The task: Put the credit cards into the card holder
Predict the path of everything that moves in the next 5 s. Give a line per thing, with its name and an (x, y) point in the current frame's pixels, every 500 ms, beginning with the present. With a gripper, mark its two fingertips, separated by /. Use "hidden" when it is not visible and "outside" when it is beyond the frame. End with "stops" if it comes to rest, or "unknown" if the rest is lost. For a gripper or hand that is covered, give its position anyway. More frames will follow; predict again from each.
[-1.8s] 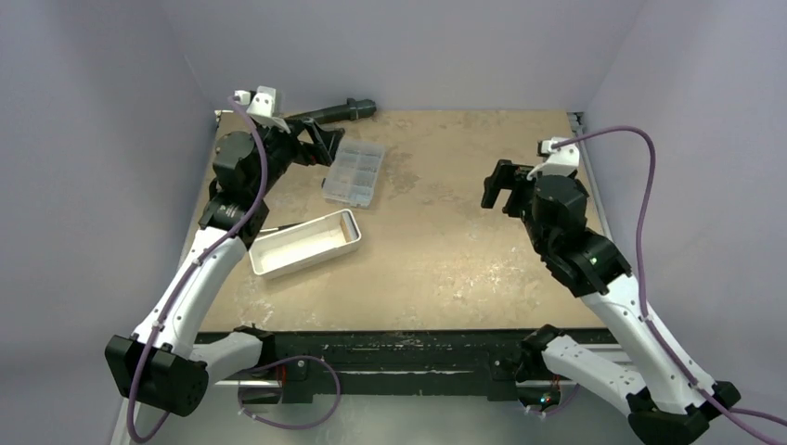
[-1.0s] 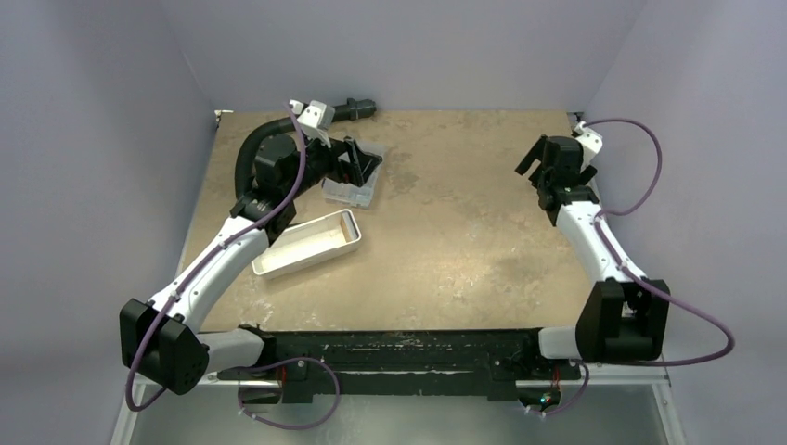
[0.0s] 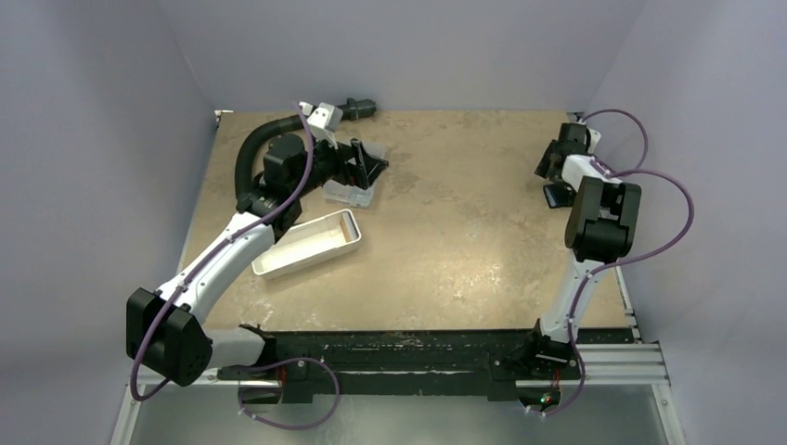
black card holder wallet: (564, 194) (457, 233) (433, 255) (390, 260) (389, 261) (389, 261) (391, 261) (389, 268) (398, 271) (409, 259) (418, 252)
robot's left gripper: (358, 150)/(387, 162) (363, 157)/(391, 167) (370, 167)/(396, 176) (371, 172)/(397, 179) (385, 201)/(402, 204) (372, 254)/(389, 255) (383, 253)/(393, 254) (382, 261)/(388, 262) (390, 262)/(395, 263) (387, 252)/(404, 254) (390, 247)/(411, 250)
robot's right gripper: (546, 178)/(575, 191) (438, 226)/(469, 230) (439, 219)/(468, 223) (385, 265)/(411, 259) (415, 247)/(435, 248) (404, 266)/(416, 267) (402, 265)/(414, 266) (401, 264)/(415, 266) (400, 270)/(408, 272) (412, 262)/(414, 262) (420, 257)/(423, 257)

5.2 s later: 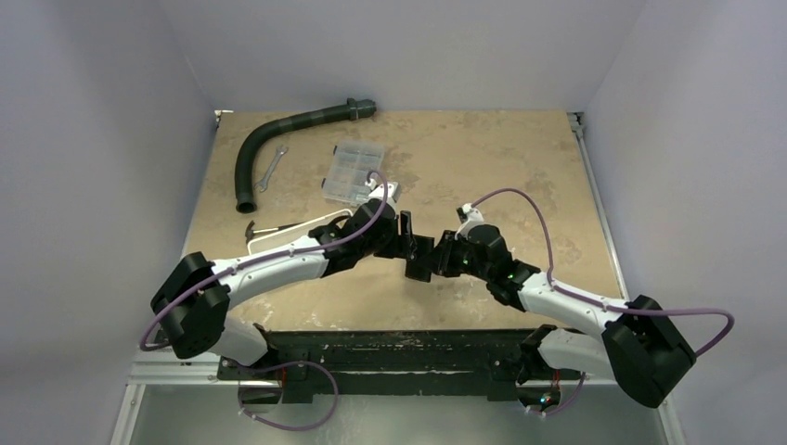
black card holder wallet: (419, 258) (425, 259) (433, 262) (434, 260) (434, 253) (428, 264) (423, 264) (414, 274) (408, 277) stops
robot's left gripper: (395, 243)/(416, 245) (408, 251)/(424, 252) (422, 254)/(431, 254) (426, 255)/(430, 255) (407, 258)/(408, 259) (392, 267)/(393, 267) (393, 271)/(395, 271) (386, 281)/(387, 282) (375, 284)/(377, 285) stops
robot's right gripper: (421, 260)/(424, 260) (425, 261)/(429, 261) (433, 263)/(437, 263) (436, 261)/(439, 262) (439, 253)/(442, 254) (431, 265)/(434, 265) (427, 265)/(430, 265) (415, 260)/(446, 252) (399, 279)/(430, 263) (392, 284)/(424, 268) (401, 273)/(424, 264)

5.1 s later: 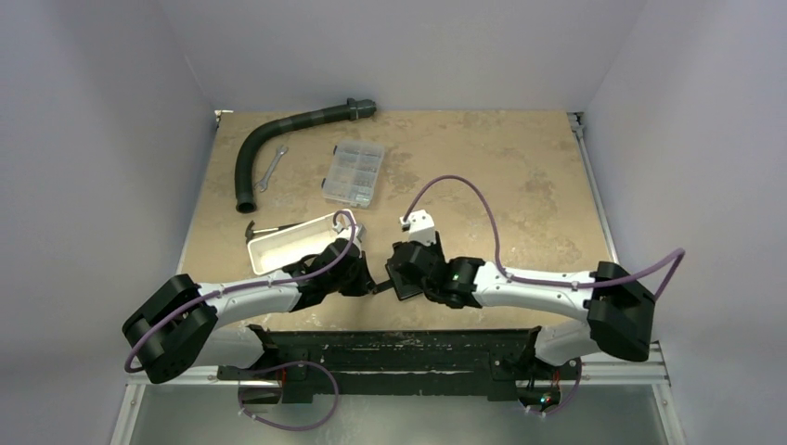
robot's right gripper: (407, 262)/(426, 256) (396, 282)/(426, 266) (391, 283)/(422, 265) (394, 282)/(414, 271) (412, 265)/(416, 264) (413, 257)/(419, 257) (417, 254)/(437, 256) (416, 254)/(440, 254) (409, 267)/(436, 263) (407, 267)/(427, 263) (417, 260)/(422, 259)

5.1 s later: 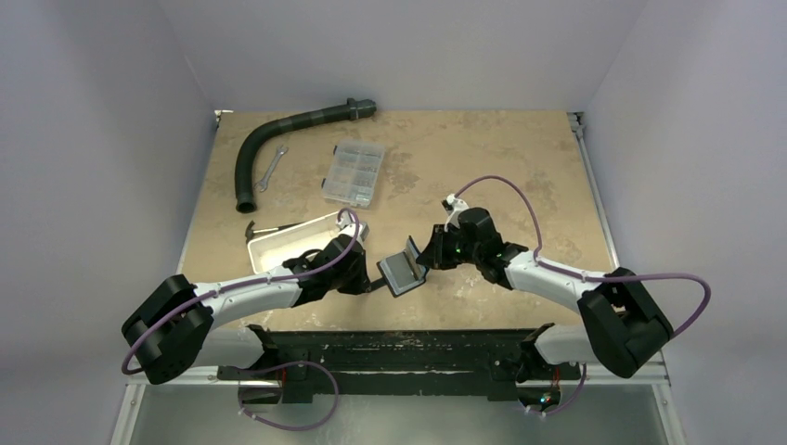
robot's right gripper: (418, 259)/(420, 259) (412, 264)/(416, 263) (410, 264)/(419, 263) (426, 262)/(438, 262) (431, 259)/(458, 256) (397, 274)/(416, 265) (401, 272)/(415, 266) (411, 265)/(433, 257) (397, 274)/(421, 263) (410, 268)/(427, 262) (432, 255)/(462, 249)

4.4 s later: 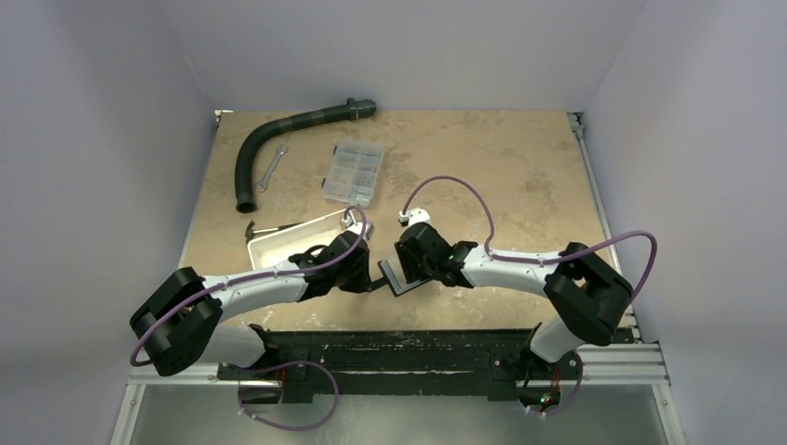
robot's left gripper: (369, 283)/(371, 283) (369, 283)/(371, 283) (369, 283)/(371, 283) (369, 283)/(371, 283) (354, 217)/(383, 221) (333, 223)/(368, 217) (340, 233)/(373, 222) (347, 233)/(374, 225) (351, 229)/(368, 224) (352, 227)/(363, 224) (352, 225)/(358, 223)
robot's right gripper: (407, 269)/(424, 262) (432, 256)/(462, 250) (409, 246)/(426, 241) (418, 260)/(425, 258) (418, 251)/(436, 247) (415, 258)/(432, 254) (421, 258)/(439, 254) (421, 258)/(439, 254) (421, 259)/(439, 255) (420, 262)/(437, 258) (418, 265)/(436, 261)

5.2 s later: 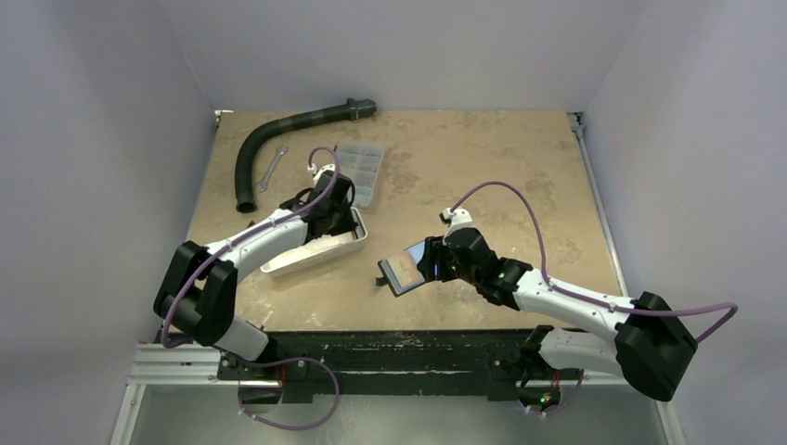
gold credit card with black stripe: (353, 226) (351, 217) (360, 207) (383, 213) (405, 219) (442, 213) (433, 244) (424, 248) stops
robot's left gripper: (350, 226)/(354, 224) (340, 223)/(342, 223) (369, 199)/(370, 199) (386, 213)/(387, 213) (400, 227)/(401, 227) (377, 238)/(398, 236) (401, 276)/(404, 276) (401, 275)/(402, 275) (399, 275)/(400, 275) stops
robot's right gripper: (418, 265)/(436, 261) (418, 265)/(435, 260) (398, 247)/(413, 238) (407, 228)/(412, 223) (409, 231)/(409, 231) (443, 214)/(443, 214) (435, 254)/(435, 254) (425, 253)/(425, 253) stops

